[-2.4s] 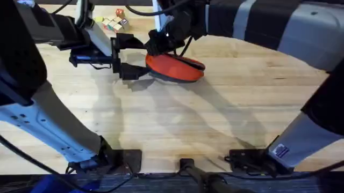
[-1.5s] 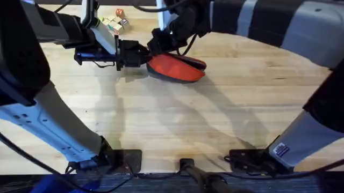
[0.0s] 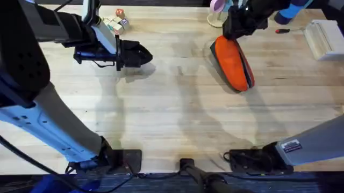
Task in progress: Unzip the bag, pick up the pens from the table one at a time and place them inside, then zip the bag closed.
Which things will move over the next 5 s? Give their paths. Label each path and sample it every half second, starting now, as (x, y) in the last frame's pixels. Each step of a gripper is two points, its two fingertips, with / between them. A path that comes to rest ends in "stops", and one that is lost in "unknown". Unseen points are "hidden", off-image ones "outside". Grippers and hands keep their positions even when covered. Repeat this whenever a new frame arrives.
orange and grey zipper bag: (232, 63) (214, 66) (196, 71) stops
robot's left gripper: (152, 56)/(152, 56) (152, 56)/(152, 56) (152, 56)/(152, 56) (152, 52)/(153, 60) (151, 46)/(154, 65) stops
robot's right gripper: (230, 35)/(230, 35) (201, 44)/(201, 44) (172, 51)/(189, 41) (172, 47)/(197, 33) (171, 44)/(196, 30) (160, 45)/(184, 33) (157, 48)/(180, 38) (154, 50)/(176, 40) (154, 59)/(174, 48) (158, 59)/(169, 53) (163, 57)/(167, 55)

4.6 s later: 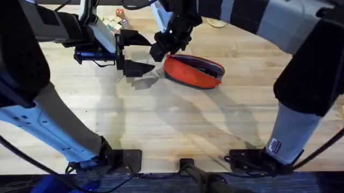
robot's left gripper: (151, 45)/(154, 64) (151, 45)/(154, 64) (151, 45)/(154, 64) (151, 47)/(155, 65) (166, 51)/(168, 70) (171, 49)/(171, 67) (173, 44)/(174, 61) (176, 54)/(176, 54) (177, 54)/(177, 55) (177, 54)/(177, 54) (174, 53)/(174, 53)
robot's right gripper: (160, 58)/(169, 54) (164, 56)/(166, 55) (166, 56)/(166, 56) (170, 46)/(170, 46) (170, 46)/(170, 46) (170, 46)/(170, 46) (170, 46)/(170, 46) (171, 45)/(171, 45) (181, 47)/(181, 47) (198, 47)/(198, 47) (215, 49)/(215, 49)

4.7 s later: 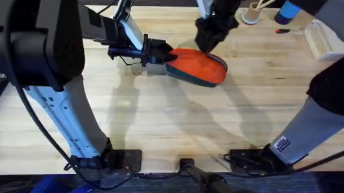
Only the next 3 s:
orange and grey zipper bag: (196, 67) (194, 65) (193, 65) (192, 66) (191, 66) stops
robot's left gripper: (177, 54)/(177, 54) (172, 52)/(172, 52) (172, 53)/(172, 53) (172, 54)/(172, 54) (169, 53)/(169, 53) (168, 47)/(169, 58) (166, 49)/(169, 64)
robot's right gripper: (207, 49)/(207, 49) (218, 52)/(219, 51) (228, 65)/(228, 65) (227, 72)/(227, 72) (220, 59)/(243, 57) (215, 51)/(241, 47) (214, 45)/(240, 43)

